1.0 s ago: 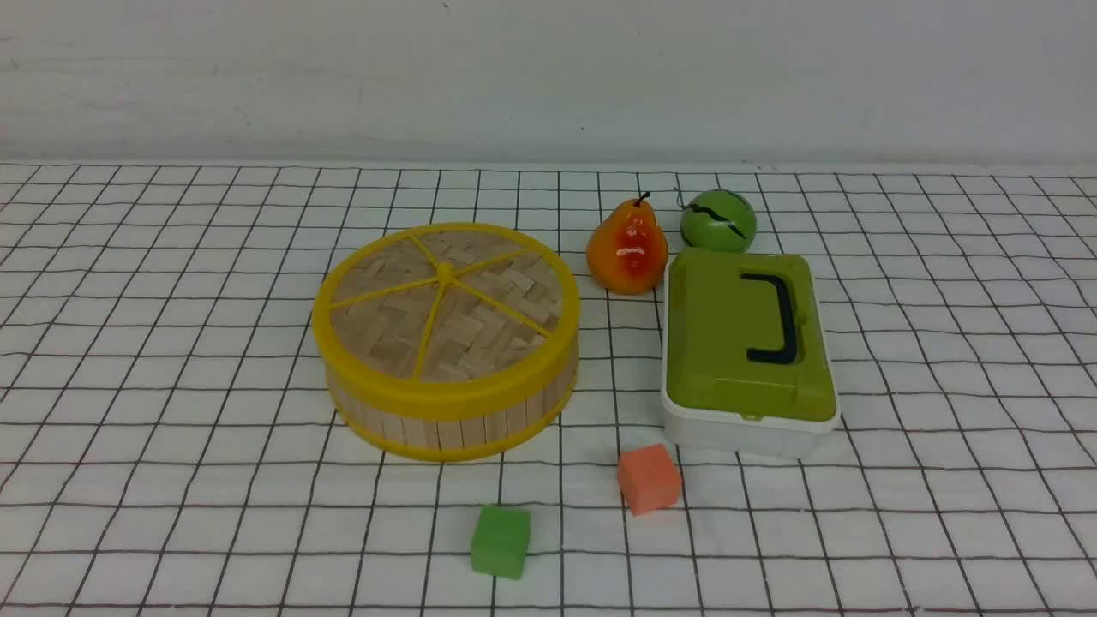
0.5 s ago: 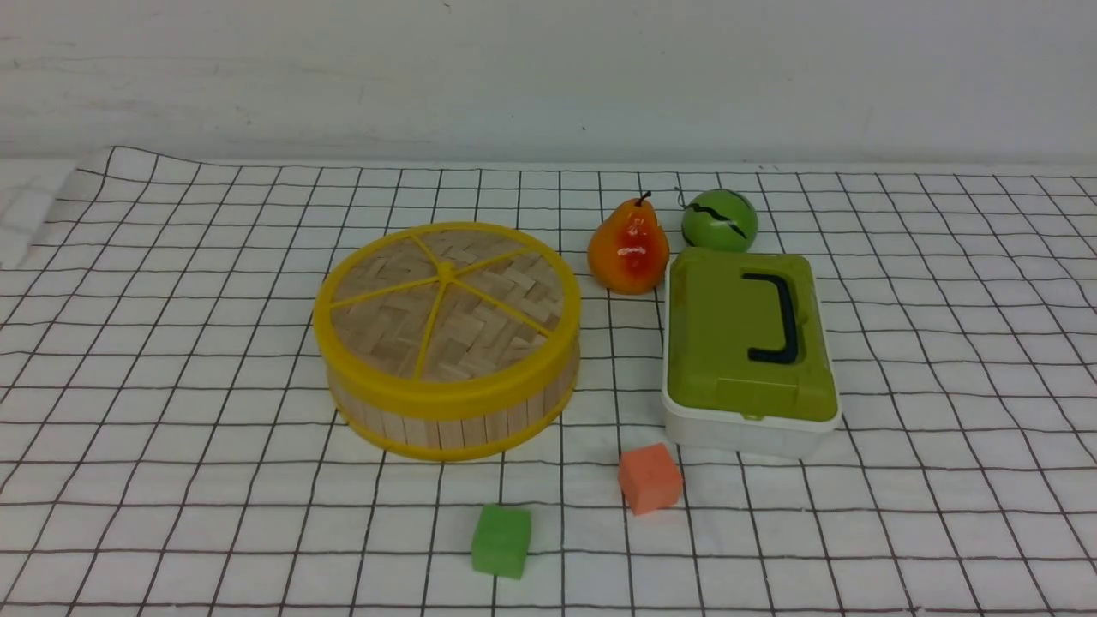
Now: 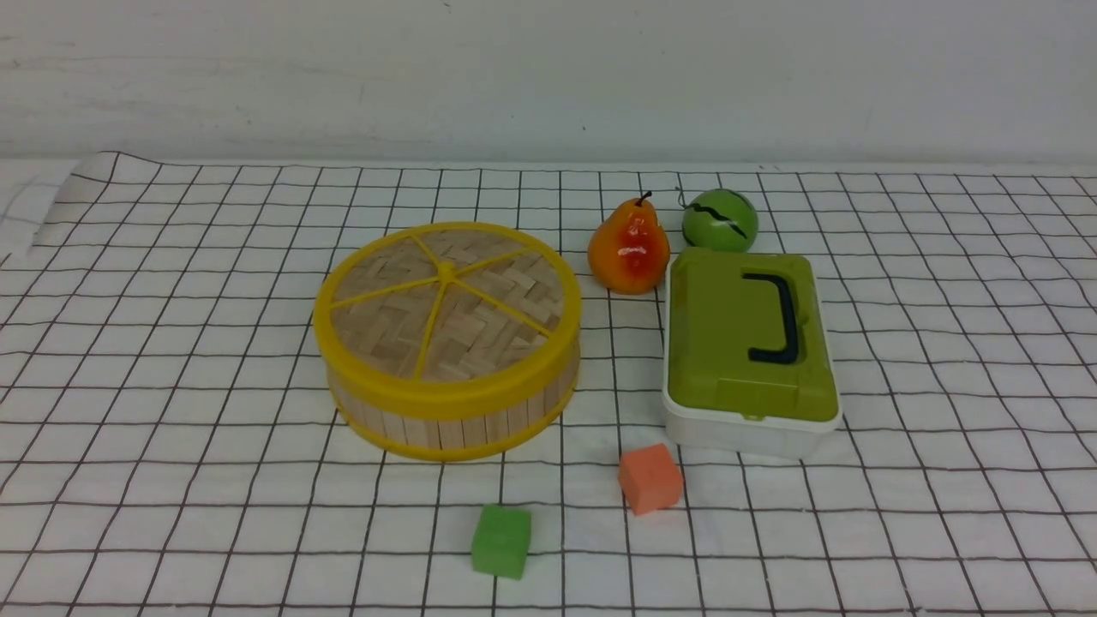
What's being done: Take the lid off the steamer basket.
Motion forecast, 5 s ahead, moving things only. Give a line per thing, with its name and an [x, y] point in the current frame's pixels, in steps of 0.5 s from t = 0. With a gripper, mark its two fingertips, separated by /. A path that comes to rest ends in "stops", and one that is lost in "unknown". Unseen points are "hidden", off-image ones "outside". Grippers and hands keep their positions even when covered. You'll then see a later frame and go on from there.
yellow-rimmed woven steamer lid: [447, 315] [447, 315] [447, 315] [447, 315] [447, 315] [447, 315] [447, 315] [447, 315] [447, 315] [393, 263] [256, 131]
robot's left gripper: outside outside outside outside/[9, 606] outside outside [264, 382]/[264, 382] [445, 236]/[445, 236] [443, 260]/[483, 266] [445, 270]/[458, 271] [351, 63]/[369, 65]

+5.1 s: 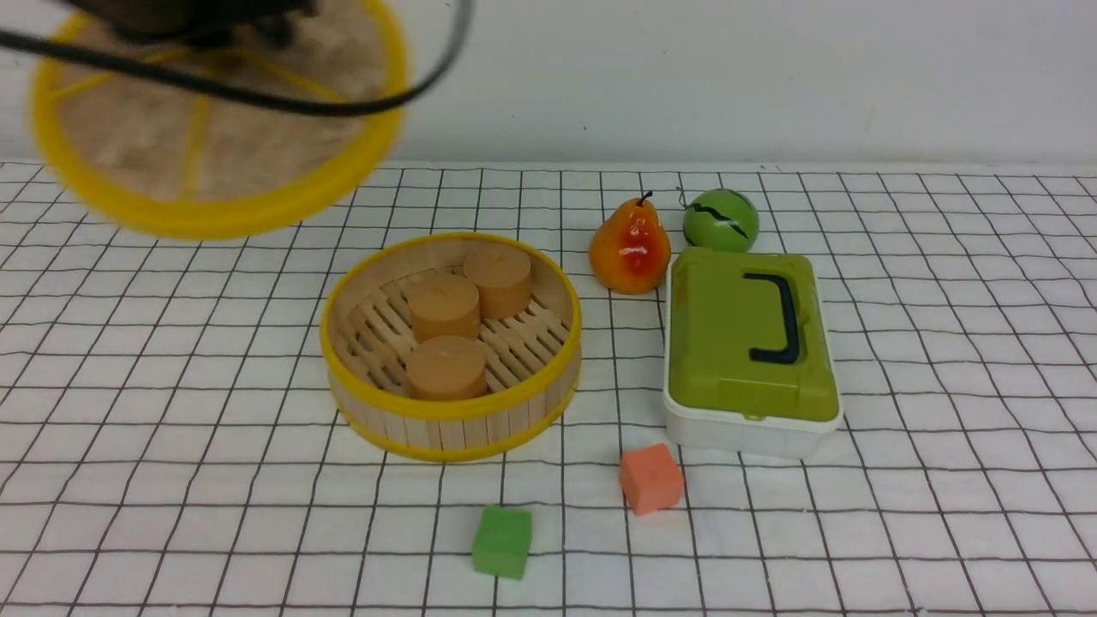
yellow-rimmed woven steamer lid: [219, 96] [112, 311] [158, 384] stops
robot's left gripper: [197, 28]/[218, 30] [102, 293]/[119, 290] [116, 314]/[149, 305] outside [102, 505]/[102, 505] [58, 524]/[58, 524] outside outside stops

